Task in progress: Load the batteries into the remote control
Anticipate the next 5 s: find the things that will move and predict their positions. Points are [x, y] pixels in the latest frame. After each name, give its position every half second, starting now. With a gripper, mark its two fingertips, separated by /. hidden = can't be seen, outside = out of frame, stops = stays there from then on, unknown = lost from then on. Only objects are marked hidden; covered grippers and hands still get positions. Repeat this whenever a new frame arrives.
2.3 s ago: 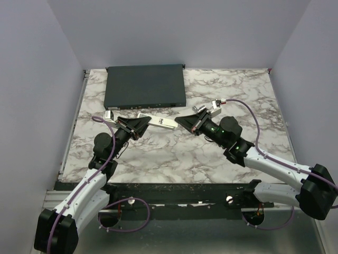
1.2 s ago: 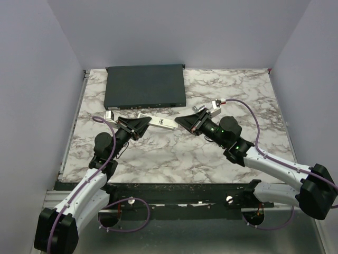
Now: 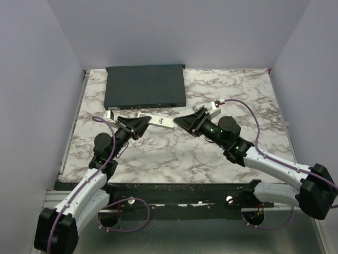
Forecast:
robot's right gripper: [175, 119]/[178, 122] [171, 119]/[175, 123] [169, 119]/[172, 122] [167, 118]/[171, 121] [165, 118]/[169, 121] [163, 118]/[166, 120] [163, 117]/[167, 120] [163, 117]/[167, 119] [166, 119]/[171, 122] stops

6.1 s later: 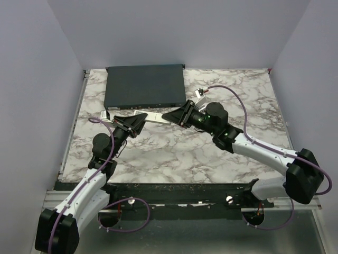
white remote control: [153, 117] [154, 118] [155, 119] [158, 122] [164, 124] [167, 127] [167, 130] [167, 131] [167, 132] [175, 120] [184, 120]
white battery cover: [163, 119] [164, 120] [165, 122] [168, 126] [172, 130] [174, 135] [174, 139] [174, 140] [173, 141] [179, 131] [187, 128]
robot's left gripper: [148, 115]/[147, 114] [145, 113]/[145, 112] [150, 117]/[150, 116] [151, 118]/[151, 117] [160, 118]/[160, 117] [165, 121]/[165, 122] [166, 123]/[165, 124] [166, 124]/[165, 125] [165, 125]/[165, 126] [163, 120]/[165, 125] [146, 120]/[158, 117]
robot's right gripper: [163, 116]/[165, 117] [160, 114]/[163, 115] [159, 121]/[166, 123] [168, 121]/[174, 121] [167, 120]/[177, 112] [171, 139]/[177, 129] [173, 141]/[177, 134] [172, 143]/[175, 138] [172, 144]/[173, 141] [177, 131]/[180, 129] [187, 134]/[191, 132]

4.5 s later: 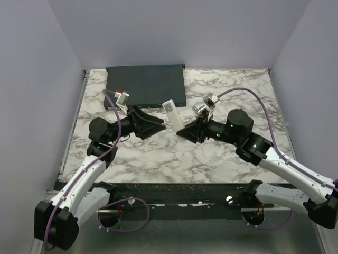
white remote control: [175, 120] [184, 120] hidden hidden hidden hidden hidden hidden hidden hidden hidden
white battery cover: [180, 131] [187, 128] hidden hidden hidden hidden hidden hidden hidden hidden hidden
robot's left gripper: [163, 120]/[165, 125] [146, 120]/[157, 117] [136, 125]/[150, 120] [133, 125]/[147, 120] [135, 125]/[149, 120] [134, 125]/[148, 119] [134, 126]/[147, 120] [133, 128]/[146, 122] [132, 129]/[144, 122] stops
robot's right gripper: [178, 131]/[180, 129] [187, 134]/[191, 132] [189, 147]/[193, 145] [192, 151]/[195, 149] [187, 153]/[196, 147] [183, 154]/[189, 150] [180, 154]/[187, 150] [180, 152]/[183, 150] [183, 151]/[189, 147] [184, 151]/[188, 148] [182, 152]/[186, 149]

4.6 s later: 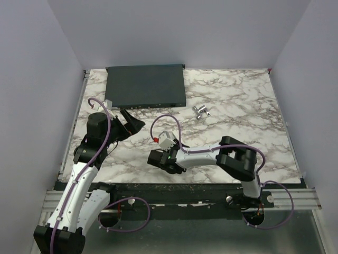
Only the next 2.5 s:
robot's left gripper: [131, 129]/[144, 122] [131, 130]/[143, 124] [129, 131]/[141, 125] [127, 130]/[140, 123] [123, 128]/[137, 121] [119, 130]/[133, 123]
robot's right gripper: [183, 151]/[188, 148] [182, 152]/[185, 149] [176, 157]/[180, 153] [170, 155]/[179, 150] [212, 126]/[227, 129] [220, 127]/[235, 133]

